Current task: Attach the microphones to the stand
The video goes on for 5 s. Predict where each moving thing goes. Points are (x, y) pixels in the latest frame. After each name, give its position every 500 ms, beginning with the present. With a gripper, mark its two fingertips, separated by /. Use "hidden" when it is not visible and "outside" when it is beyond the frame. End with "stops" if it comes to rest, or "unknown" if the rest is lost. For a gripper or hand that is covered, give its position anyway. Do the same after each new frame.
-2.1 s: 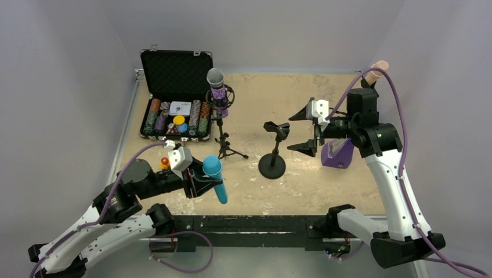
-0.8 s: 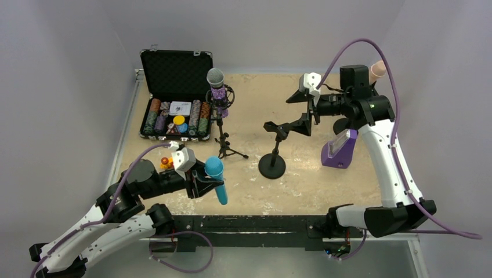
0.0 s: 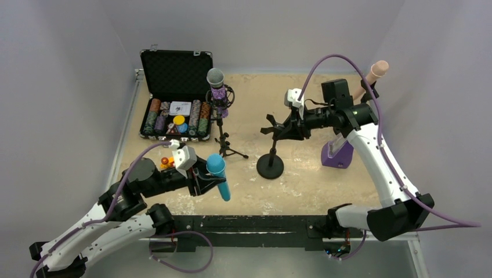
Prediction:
blue microphone: (219, 176) (239, 146) (262, 120) (272, 120) stops
robot's left gripper: (222, 168)/(226, 177) (240, 128)/(246, 138) (265, 113)/(271, 122) (275, 113)/(280, 122) (272, 110)/(282, 128) (236, 117)/(251, 141) (210, 143)/(227, 163) (194, 156)/(214, 169) (183, 156)/(204, 167) (173, 146)/(198, 154) (197, 151)/(216, 167)
robot's right gripper: (279, 134)/(279, 130) (280, 142)/(279, 133) (280, 143)/(279, 134) (280, 144)/(279, 134) (280, 154)/(277, 130) (288, 152)/(287, 125) (300, 153)/(304, 123) (304, 156)/(314, 129) (304, 157)/(317, 134) (307, 151)/(321, 129) (296, 168)/(300, 143)

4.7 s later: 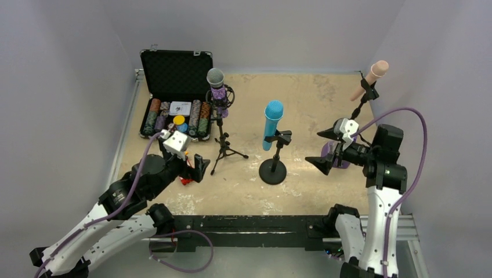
blue microphone: (272, 124) (272, 124) (272, 122) (266, 101) (260, 72) (261, 66) stops
black round-base microphone stand: (274, 160) (274, 160) (274, 160) (271, 143) (267, 119) (267, 113) stops
robot's left gripper: (187, 148)/(209, 160) (196, 151)/(215, 167) (191, 153)/(211, 169) (191, 153)/(210, 169) (188, 152)/(209, 166) (187, 153)/(208, 167) (187, 153)/(208, 168) (187, 155)/(207, 170) (183, 159)/(204, 172) (169, 153)/(193, 162) (165, 153)/(189, 161)
robot's right gripper: (306, 157)/(317, 133) (287, 164)/(290, 141) (275, 154)/(275, 151) (271, 131)/(271, 130) (264, 100)/(265, 99) (265, 105)/(267, 100) (271, 108)/(274, 95) (281, 116)/(287, 101) (293, 136)/(303, 116) (306, 135)/(326, 118) (310, 129)/(333, 117)

